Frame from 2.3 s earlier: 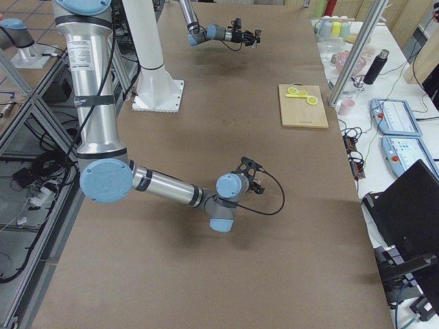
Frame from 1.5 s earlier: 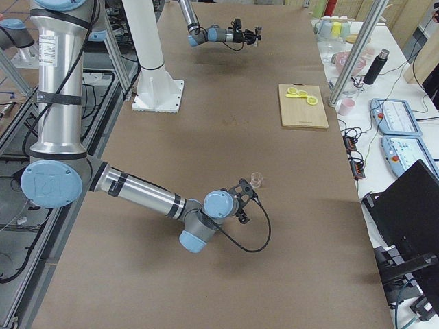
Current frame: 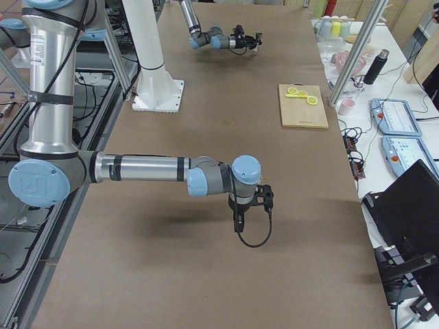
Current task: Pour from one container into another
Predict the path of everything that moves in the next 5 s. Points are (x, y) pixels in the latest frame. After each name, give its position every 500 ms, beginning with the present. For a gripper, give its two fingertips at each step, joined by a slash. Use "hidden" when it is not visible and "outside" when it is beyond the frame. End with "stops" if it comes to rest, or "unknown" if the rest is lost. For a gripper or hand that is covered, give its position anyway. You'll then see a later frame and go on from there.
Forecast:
robot's left gripper: (261, 43)/(262, 44) (260, 43)/(262, 46) (260, 42)/(262, 47) (259, 40)/(263, 47) (260, 38)/(264, 45) (259, 35)/(263, 42) (257, 30)/(261, 37) (255, 27)/(259, 34) (252, 28)/(254, 37) (249, 32)/(249, 41) (250, 36)/(247, 44)
robot's right gripper: (236, 207)/(238, 229) (232, 211)/(231, 234) (227, 216)/(225, 240) (229, 214)/(227, 238) (229, 212)/(227, 236) (230, 209)/(230, 233) (231, 209)/(230, 233) (231, 207)/(231, 231) (232, 206)/(232, 230) stops

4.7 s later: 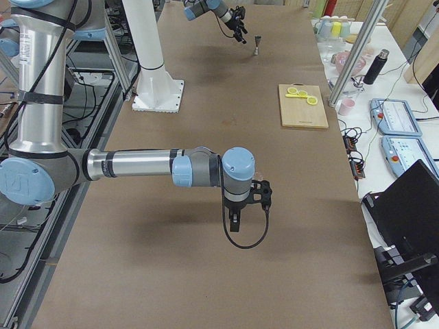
robot's left gripper: (248, 34)/(247, 44) (253, 33)/(249, 41) (260, 12)/(255, 20) outside/(255, 2) outside outside outside outside stops

